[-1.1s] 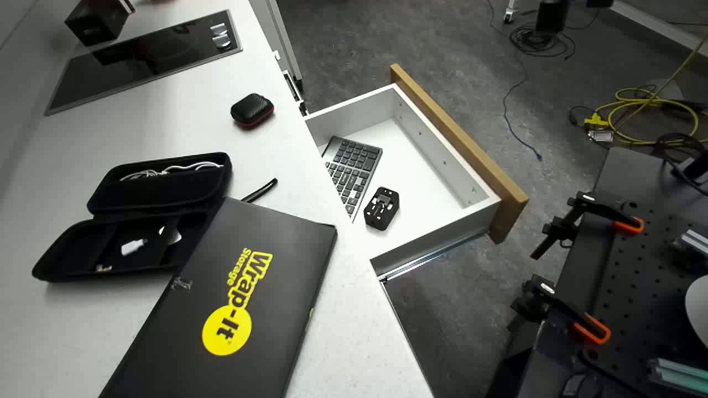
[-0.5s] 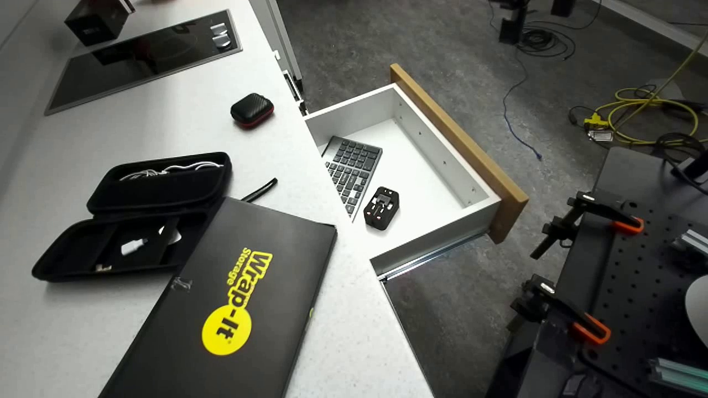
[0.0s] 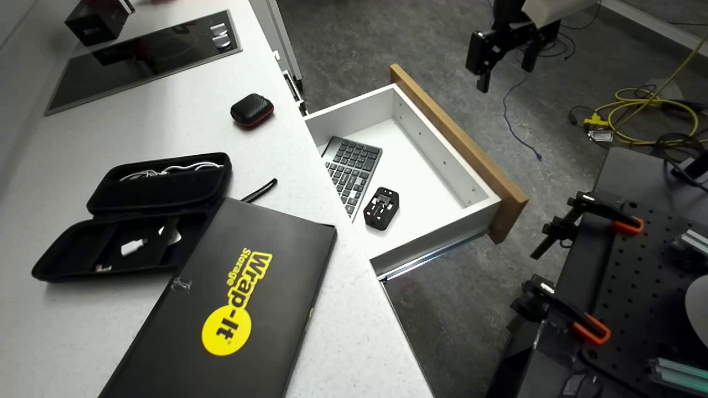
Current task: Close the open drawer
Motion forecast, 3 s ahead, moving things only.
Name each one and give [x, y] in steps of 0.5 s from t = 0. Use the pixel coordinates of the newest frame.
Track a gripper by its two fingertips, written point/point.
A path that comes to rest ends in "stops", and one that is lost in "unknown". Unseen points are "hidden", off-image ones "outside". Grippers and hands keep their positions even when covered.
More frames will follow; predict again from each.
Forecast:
white drawer with wooden front: [407, 171] [407, 171] [407, 171] [405, 172] [358, 189] [325, 201] hidden
grey keyboard: [345, 184] [345, 184] [345, 184] [343, 185] [322, 193] hidden hidden
black travel adapter: [382, 208] [382, 208] [382, 208] [379, 209] [355, 219] hidden hidden
robot gripper: [482, 91]/[528, 71] [481, 97]/[525, 77] [472, 96]/[516, 81] [441, 118]/[485, 115] [393, 139]/[436, 140] [350, 160]/[390, 159] [329, 170]/[368, 170]

